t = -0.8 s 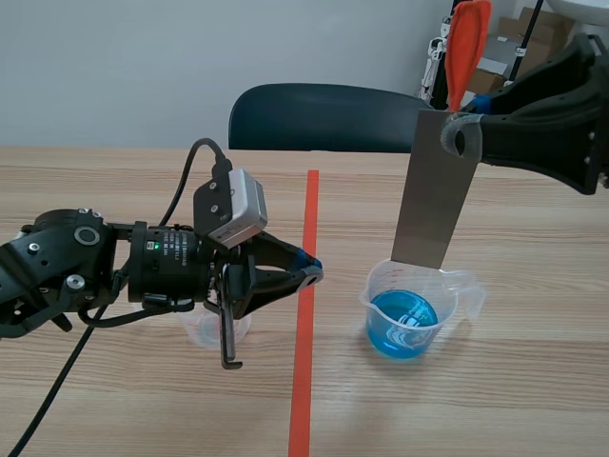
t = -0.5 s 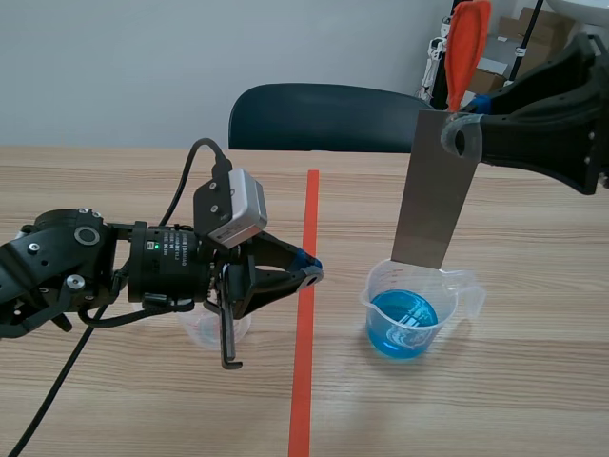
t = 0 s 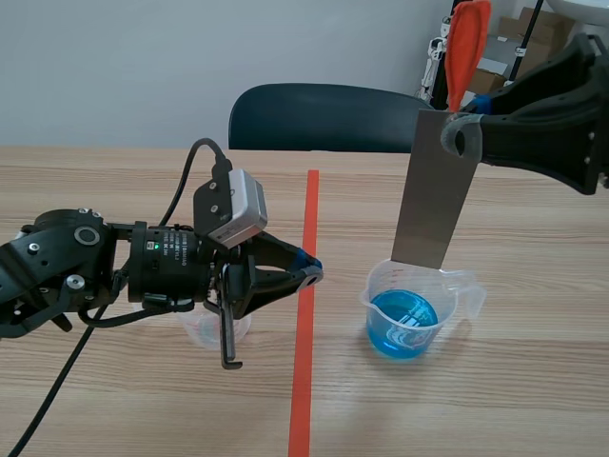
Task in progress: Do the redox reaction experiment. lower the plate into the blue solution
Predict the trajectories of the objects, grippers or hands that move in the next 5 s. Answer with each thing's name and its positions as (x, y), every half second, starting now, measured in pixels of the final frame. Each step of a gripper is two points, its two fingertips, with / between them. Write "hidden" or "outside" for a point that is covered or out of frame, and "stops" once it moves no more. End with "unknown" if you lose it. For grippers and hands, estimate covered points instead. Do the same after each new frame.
metal plate with red handle: (441, 160) (441, 160) (443, 160) (451, 163) (450, 182) (444, 197) (427, 223) (421, 243) (412, 257) (408, 267) (411, 269)
robot's left gripper: (316, 275)/(316, 275) (316, 275)/(316, 275) (316, 275)/(316, 275) (314, 276)/(314, 276) (238, 291)/(238, 291) (139, 302)/(139, 302) (40, 352)/(40, 352) (33, 441)/(33, 441) outside (108, 433)/outside (112, 435)/outside
robot's right gripper: (457, 125)/(457, 124) (457, 125)/(457, 124) (460, 126)/(460, 125) (466, 128)/(466, 127) (464, 147)/(464, 146) (456, 165)/(456, 164) (434, 189)/(434, 188) (432, 215)/(433, 214) (417, 224)/(417, 224) (413, 243)/(413, 242) (421, 250)/(421, 249)

